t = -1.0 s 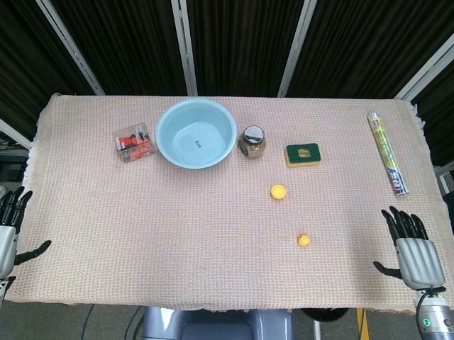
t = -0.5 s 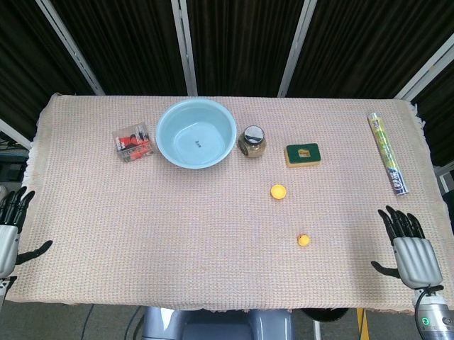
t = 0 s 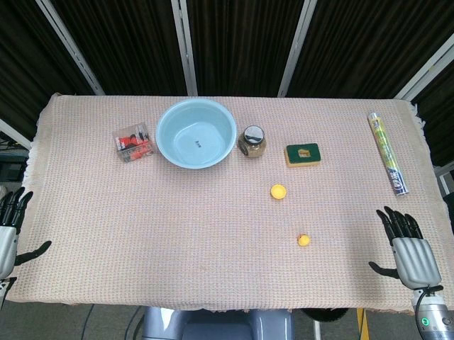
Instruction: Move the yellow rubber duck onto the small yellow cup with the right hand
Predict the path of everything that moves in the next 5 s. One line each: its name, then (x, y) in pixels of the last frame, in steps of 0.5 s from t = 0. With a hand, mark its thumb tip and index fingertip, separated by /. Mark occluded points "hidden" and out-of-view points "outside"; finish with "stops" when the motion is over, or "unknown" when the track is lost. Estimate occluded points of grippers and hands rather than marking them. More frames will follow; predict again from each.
yellow rubber duck: (304, 240) (304, 240) (304, 240) (304, 240) (304, 240) (304, 240) (304, 240) (304, 241) (301, 237) (293, 229) (278, 220)
left robot hand: (50, 242)/(33, 192) (52, 242)/(34, 191) (52, 241)/(34, 191) (52, 242)/(34, 192) (53, 242)/(36, 192) (54, 242)/(37, 192) (54, 242)/(37, 192) (54, 243)/(38, 192) (55, 243)/(39, 193) (57, 243)/(40, 193) (59, 245)/(44, 195)
right robot hand: (369, 263)/(377, 210) (350, 258)/(353, 208) (322, 250)/(319, 206) (310, 248)/(307, 212) (306, 247)/(305, 217) (302, 248)/(302, 224) (300, 247)/(302, 230) (301, 247)/(305, 233) (298, 244)/(302, 230) (290, 235)/(293, 222) (276, 226)/(279, 213)

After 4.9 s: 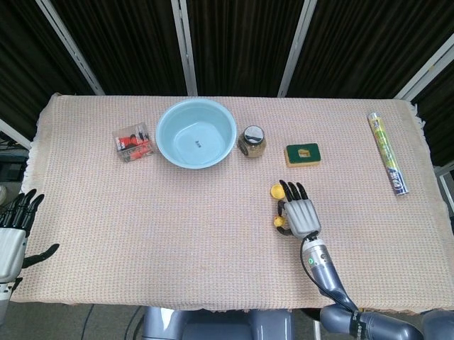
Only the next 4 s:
yellow rubber duck: (279, 222) (274, 214) (281, 206) (282, 199) (279, 198) (275, 196) (275, 192) (276, 189) (278, 187)
left robot hand: (59, 245)/(43, 195) (60, 245)/(45, 195) (60, 246)/(47, 195) (62, 246)/(49, 195) (64, 247)/(52, 196) (67, 249)/(56, 198) (70, 250)/(60, 198) stops
right robot hand: (277, 228)/(280, 215) (272, 220)/(275, 207) (278, 212)/(282, 199) (280, 205)/(284, 193) (277, 203)/(280, 191) (274, 202)/(277, 189) (274, 198)/(277, 186) (275, 196)/(277, 183) (275, 194)/(272, 171)

